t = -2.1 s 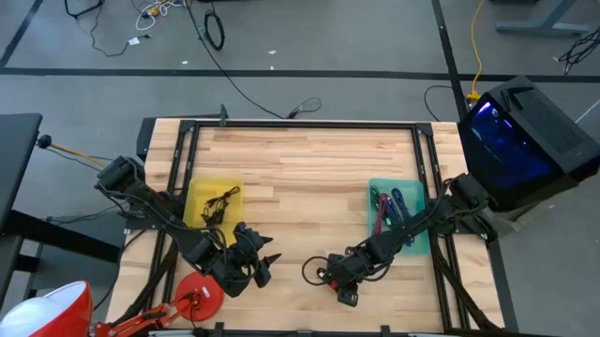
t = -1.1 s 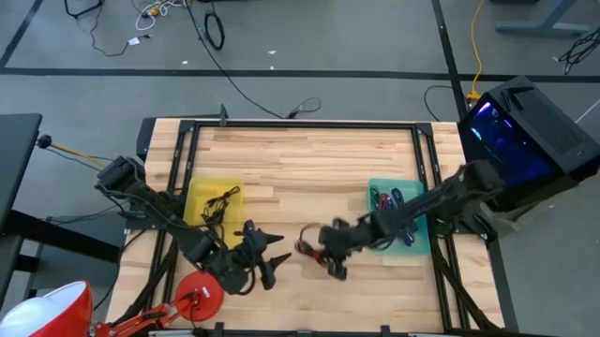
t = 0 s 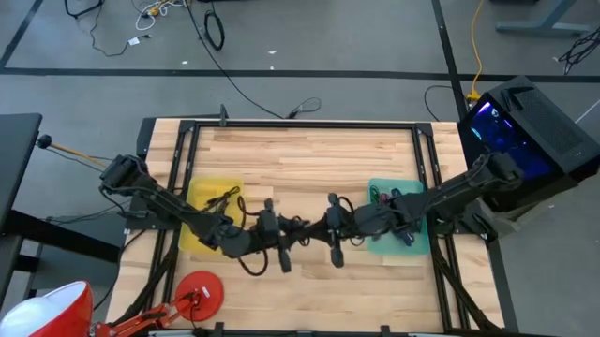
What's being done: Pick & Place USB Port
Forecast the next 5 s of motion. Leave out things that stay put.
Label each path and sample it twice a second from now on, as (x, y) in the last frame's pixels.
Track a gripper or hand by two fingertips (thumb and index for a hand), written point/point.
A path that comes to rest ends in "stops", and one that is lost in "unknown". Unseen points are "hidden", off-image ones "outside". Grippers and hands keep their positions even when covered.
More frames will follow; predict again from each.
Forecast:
black cable bundle with red strap: (301, 230) (216, 191) (225, 206) (228, 213) (233, 212) stops
robot's left gripper: (311, 226)/(313, 230) (248, 190)/(251, 192) (216, 191)/(219, 192) (219, 202)/(222, 203) (220, 197)/(235, 204) (223, 195)/(233, 210) (220, 191)/(227, 205) (214, 171)/(227, 181) (206, 163)/(219, 174) (215, 177)/(225, 191) (219, 182)/(229, 196)
robot's right gripper: (304, 236)/(304, 234) (320, 239)/(321, 234) (322, 246)/(322, 241) (327, 253)/(327, 251) (336, 234)/(336, 232) (361, 211)/(361, 209) (362, 199)/(362, 197) (365, 178)/(365, 176) (370, 165)/(370, 163) stops

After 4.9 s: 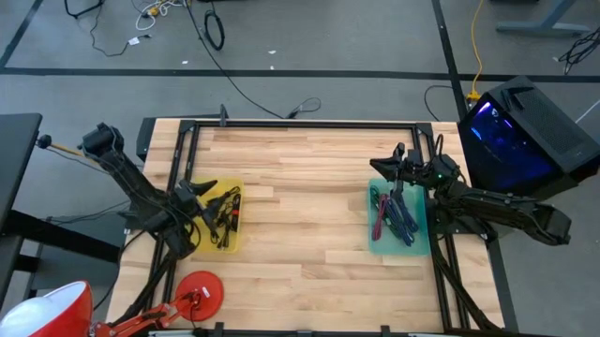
hand on the left: outside outside outside outside outside outside outside (559, 86)/(554, 80) (457, 40)/(455, 33) outside outside
hand on the right: outside outside outside outside outside outside outside (566, 154)/(561, 161) (468, 71)/(462, 81) (380, 51)/(377, 60) (331, 63)/(331, 72)
robot's left gripper: (218, 182)/(228, 195) (217, 201)/(228, 212) (214, 213)/(224, 225) (218, 209)/(228, 216) (221, 204)/(230, 205) (222, 193)/(228, 190) (224, 203)/(229, 201) (229, 190)/(223, 208) (231, 198)/(222, 218) (229, 200)/(218, 220) (236, 186)/(232, 206)
robot's right gripper: (370, 162)/(371, 160) (370, 162)/(371, 160) (371, 162)/(371, 160) (385, 159)/(385, 157) (406, 165)/(406, 163) stops

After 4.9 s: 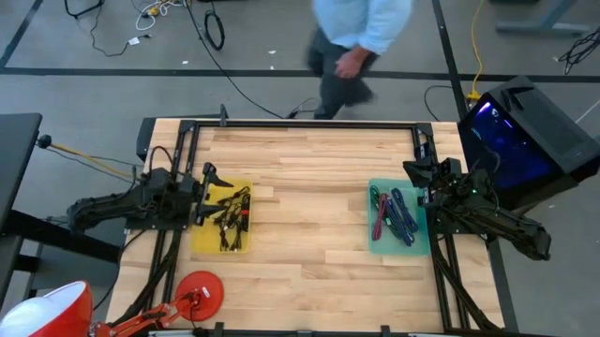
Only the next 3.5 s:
hand on the left: outside (82, 30)/(75, 36) (14, 111)/(5, 118) (122, 78)/(114, 79) (310, 17)/(314, 25) outside outside outside
hand on the right: (337, 64)/(337, 73) (307, 61)/(310, 69) (263, 5)/(269, 8) outside (318, 6)/(322, 9) outside outside outside

